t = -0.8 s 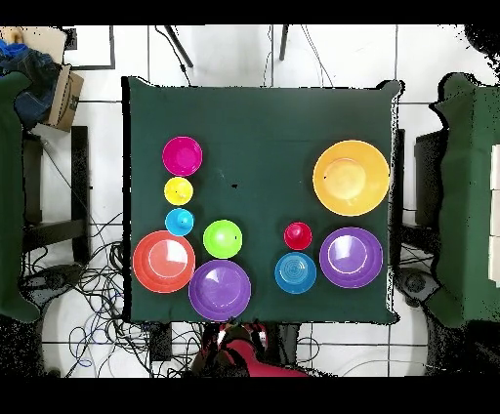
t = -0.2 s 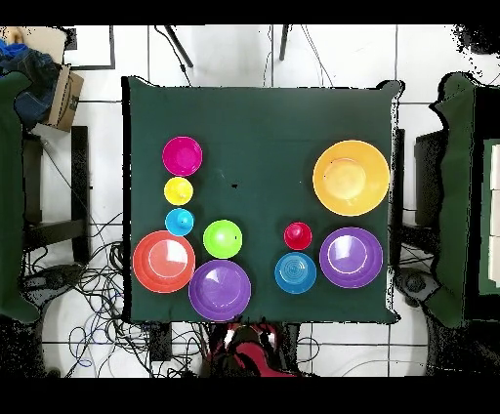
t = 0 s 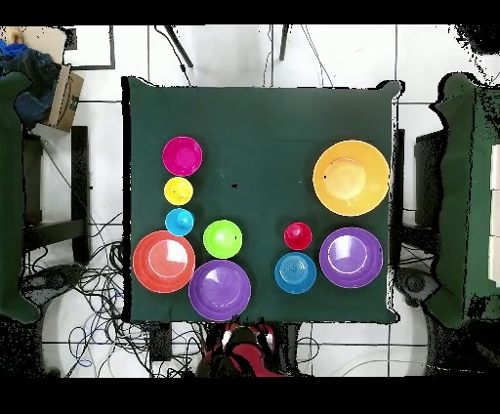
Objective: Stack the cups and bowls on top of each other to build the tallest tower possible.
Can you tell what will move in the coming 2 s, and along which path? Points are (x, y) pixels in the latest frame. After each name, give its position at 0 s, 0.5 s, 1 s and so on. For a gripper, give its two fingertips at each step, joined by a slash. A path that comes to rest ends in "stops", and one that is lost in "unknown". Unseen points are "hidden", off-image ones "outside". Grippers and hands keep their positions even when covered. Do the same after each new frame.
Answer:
gripper: (241, 315)/(259, 316) (236, 319)/(253, 319) (232, 330)/(249, 329) (229, 335)/(245, 333) (229, 342)/(245, 341)

